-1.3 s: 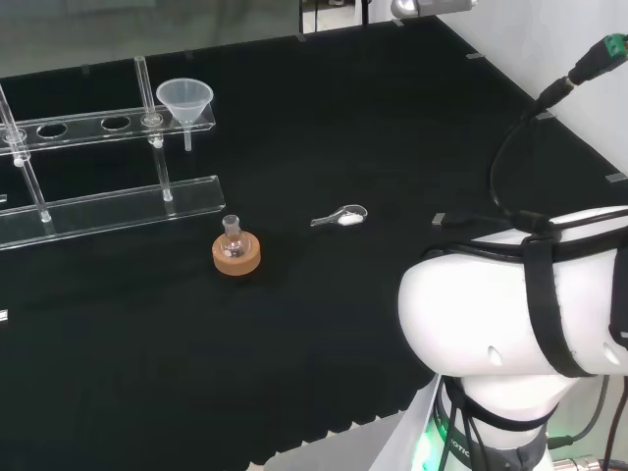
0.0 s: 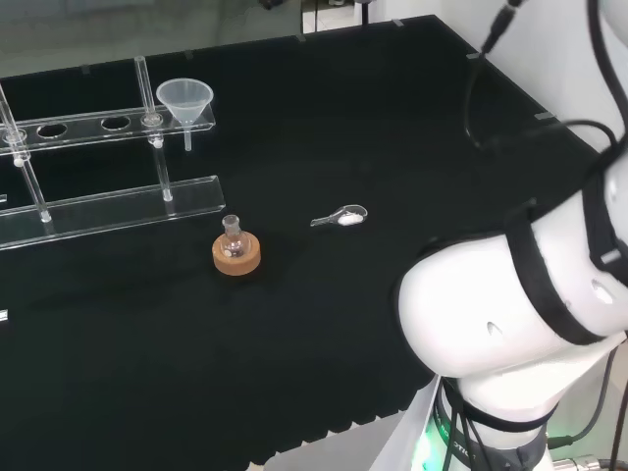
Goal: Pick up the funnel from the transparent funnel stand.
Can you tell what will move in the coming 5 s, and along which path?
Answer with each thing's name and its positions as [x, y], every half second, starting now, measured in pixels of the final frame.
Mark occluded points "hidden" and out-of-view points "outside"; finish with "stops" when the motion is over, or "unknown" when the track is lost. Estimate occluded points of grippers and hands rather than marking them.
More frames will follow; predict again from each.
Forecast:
robot's hand: outside outside outside [210, 9] [203, 35] [195, 49] [165, 59] [155, 72] [163, 93] [162, 102] [159, 98]

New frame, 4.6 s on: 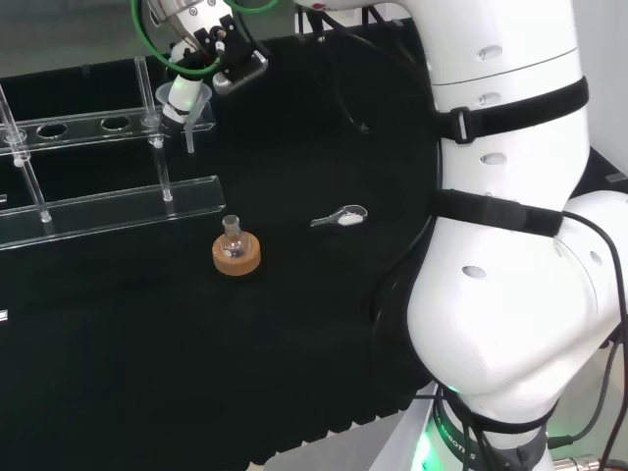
translucent plastic funnel: [185, 106] [185, 106] [185, 106] [185, 106] [185, 106] [185, 108] [185, 110] [185, 113] [187, 105] [184, 84] [182, 62]
robot's hand: [161, 101] [159, 94] [162, 83] [162, 92] [171, 98] [174, 104] [180, 110] [187, 114] [192, 106] [189, 88] [186, 67]

